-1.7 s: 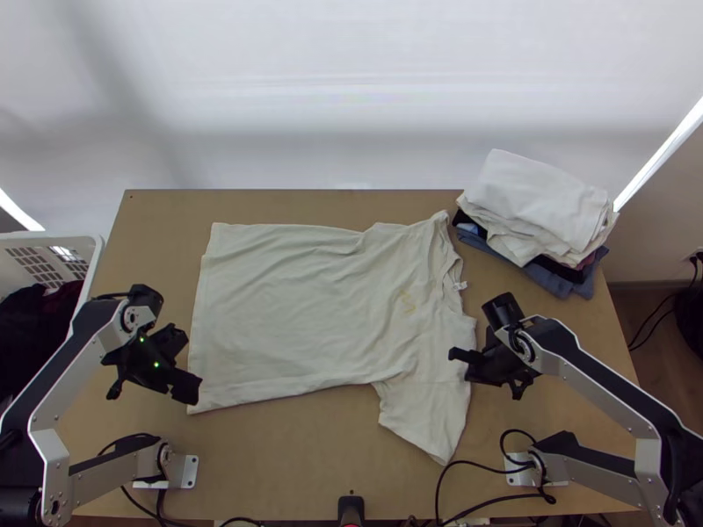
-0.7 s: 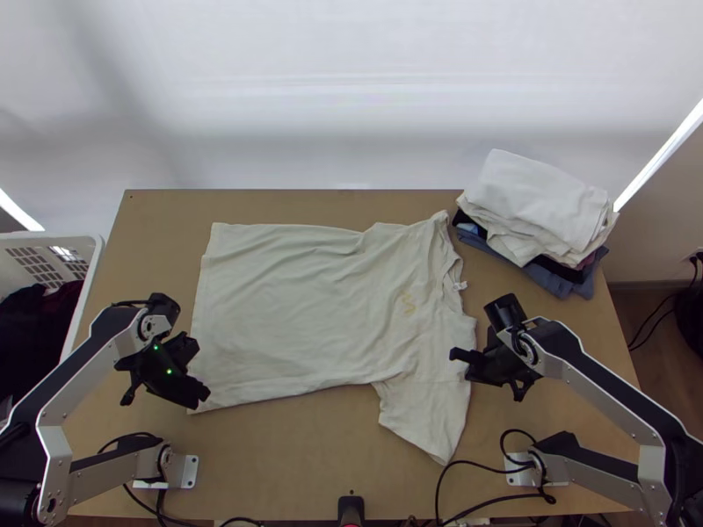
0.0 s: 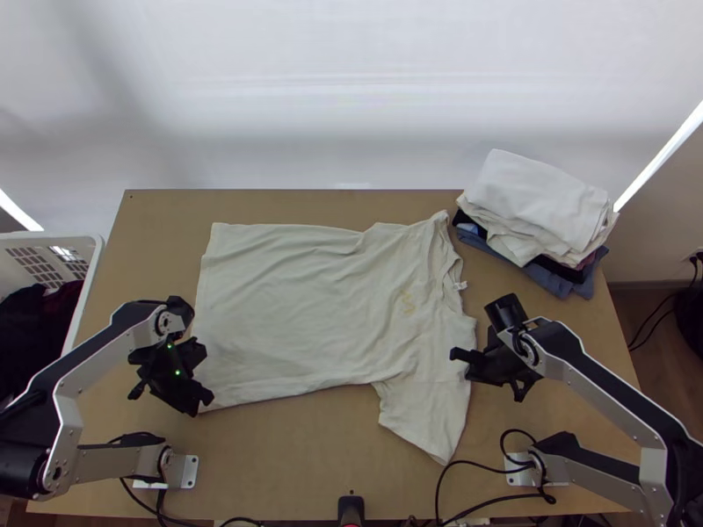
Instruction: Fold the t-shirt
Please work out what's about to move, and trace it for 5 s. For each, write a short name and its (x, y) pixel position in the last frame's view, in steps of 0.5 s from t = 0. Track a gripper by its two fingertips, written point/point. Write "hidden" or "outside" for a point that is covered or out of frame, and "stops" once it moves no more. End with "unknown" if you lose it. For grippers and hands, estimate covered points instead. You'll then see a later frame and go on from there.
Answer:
cream t-shirt: (338, 316) (336, 295) (333, 274) (329, 226) (327, 175) (337, 206) (362, 327) (339, 370) (343, 356) (343, 338) (343, 340)
robot's left gripper: (191, 412)/(191, 412) (187, 395)/(187, 395) (171, 286)/(210, 287) (109, 207)/(154, 199) (27, 135)/(83, 124) outside (5, 203)/(5, 203) (148, 272)/(155, 271) (164, 260)/(202, 254) (177, 241)/(210, 233) (181, 262)/(213, 252)
robot's right gripper: (466, 375)/(466, 375) (468, 371)/(468, 371) (491, 272)/(491, 272) (517, 167)/(517, 167) (576, 52)/(576, 52) outside (674, 210)/(674, 210) (505, 262)/(505, 262) (486, 236)/(486, 236) (472, 220)/(472, 220) (471, 237)/(471, 237)

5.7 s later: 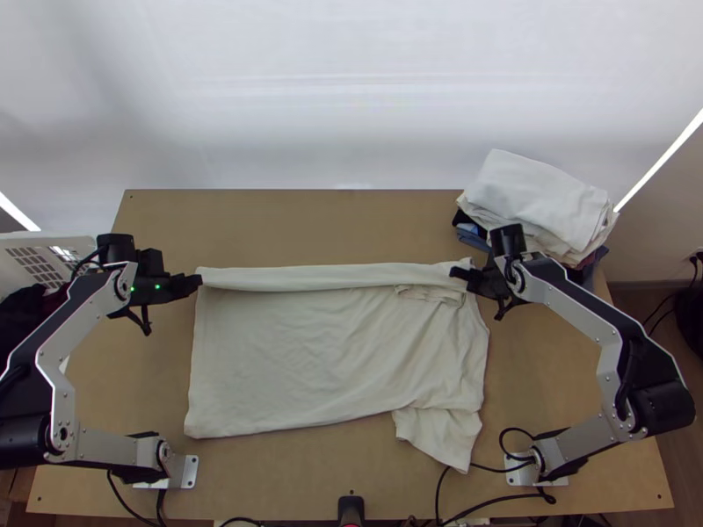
robot's left gripper: (180, 290)/(212, 282) (201, 311)/(201, 311) (188, 318)/(188, 318) (176, 304)/(176, 304) (176, 307)/(176, 307) (177, 363)/(177, 363) (176, 420)/(176, 420) (182, 432)/(182, 432) (189, 431)/(189, 431) (187, 424)/(187, 424) (198, 384)/(198, 384)
robot's right gripper: (471, 284)/(471, 284) (472, 296)/(472, 296) (495, 307)/(495, 307) (493, 392)/(493, 392) (478, 403)/(478, 403) (474, 402)/(474, 402) (473, 401)/(473, 401) (471, 399)/(471, 399) (471, 398)/(471, 398) (488, 388)/(488, 388) (485, 363)/(485, 363)

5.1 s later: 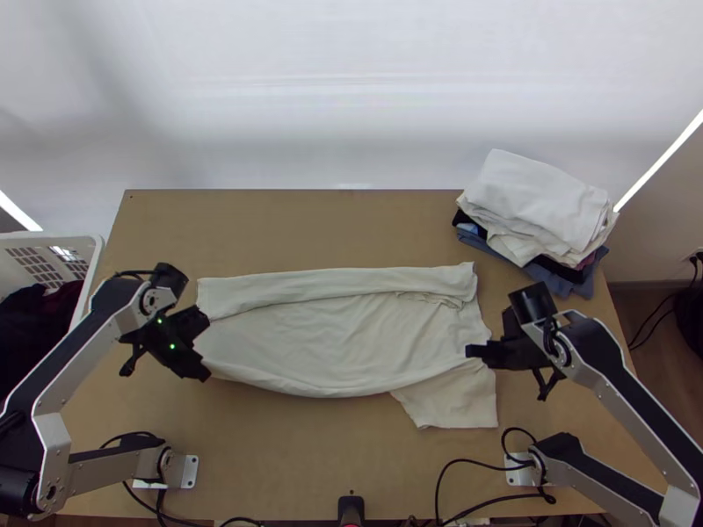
cream t-shirt: (350, 336) (346, 318) (343, 306) (343, 302) (343, 302) (343, 302) (344, 302) (336, 302) (325, 301) (331, 299) (338, 296)
robot's left gripper: (198, 375)/(198, 375) (200, 332)/(200, 332) (200, 300)/(200, 300) (202, 287)/(202, 287) (194, 286)/(194, 286) (185, 300)/(185, 300) (196, 301)/(196, 301) (240, 302)/(240, 302) (169, 293)/(169, 293) (238, 268)/(238, 268) (310, 281)/(310, 281)
robot's right gripper: (483, 356)/(483, 356) (473, 311)/(473, 311) (469, 274)/(469, 274) (465, 259)/(465, 259) (492, 220)/(492, 220) (488, 230)/(488, 230) (484, 228)/(484, 228) (485, 221)/(485, 221) stops

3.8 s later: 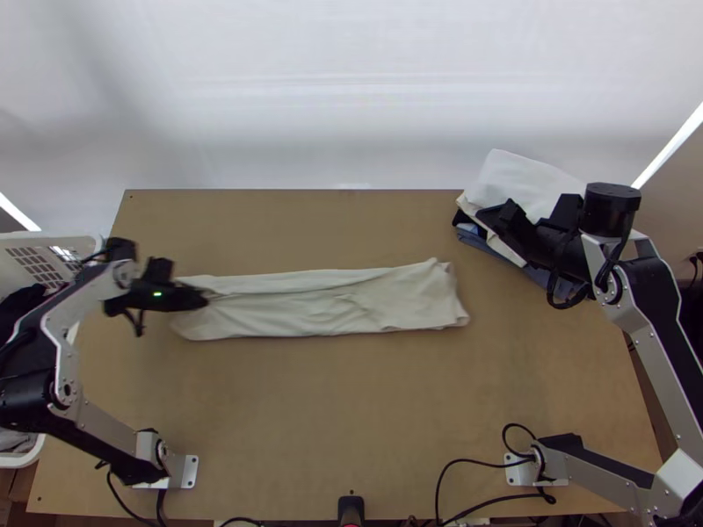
cream t-shirt: (322, 302) (329, 300) (335, 297) (341, 296) (346, 298) (351, 301) (352, 301) (351, 298) (440, 207) (497, 146) (518, 146)
robot's left gripper: (204, 302)/(204, 302) (192, 265)/(192, 265) (287, 281)/(287, 281) (351, 279)/(351, 279) (410, 256)/(410, 256) (318, 193)/(318, 193) (261, 171)/(261, 171) (190, 160)/(190, 160) (176, 157)/(176, 157) (170, 158)/(170, 158) (170, 158)/(170, 158)
robot's right gripper: (488, 220)/(488, 220) (487, 221)/(487, 221) (486, 222)/(486, 222) (486, 224)/(486, 224) (447, 268)/(447, 268) (416, 290)/(416, 290) (402, 290)/(402, 290) (374, 283)/(374, 283) (445, 170)/(445, 170) (517, 105)/(517, 105) (543, 125)/(543, 125)

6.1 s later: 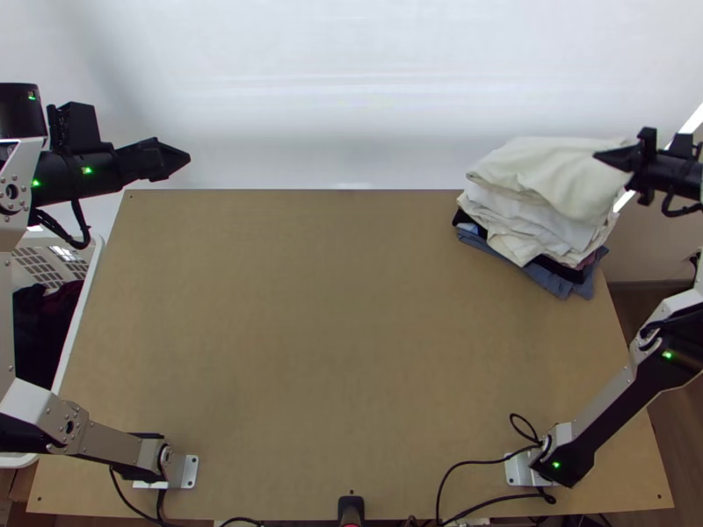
cream t-shirt: (555, 172) (555, 179) (555, 186) (556, 193) (558, 195) (561, 197) stops
robot's left gripper: (175, 159)/(175, 159) (175, 159)/(175, 159) (173, 157)/(173, 157) (158, 155)/(158, 155) (158, 155)/(158, 155) (151, 154)/(151, 154) (133, 149)/(133, 149) (54, 106)/(54, 106) outside (83, 297)/(83, 297) (126, 318)/(126, 318)
robot's right gripper: (594, 156)/(594, 156) (673, 196)/(673, 196) (583, 178)/(583, 178) (580, 177)/(580, 177) (577, 189)/(577, 189) (592, 125)/(592, 125) (548, 167)/(548, 167) (693, 77)/(693, 77) (681, 188)/(681, 188) (547, 285)/(547, 285) (536, 314)/(536, 314)

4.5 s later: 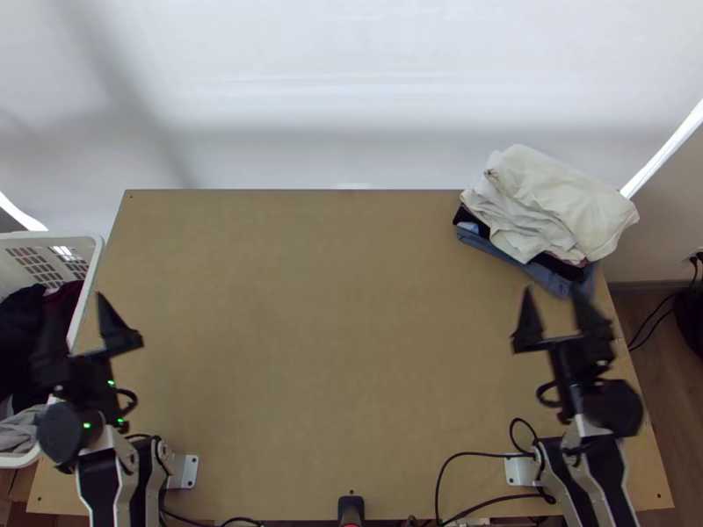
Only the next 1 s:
robot's left gripper: (83, 297)/(83, 297) (126, 318)/(126, 318) (127, 318)/(127, 318)
robot's right gripper: (547, 285)/(547, 285) (536, 314)/(536, 314) (539, 314)/(539, 314)

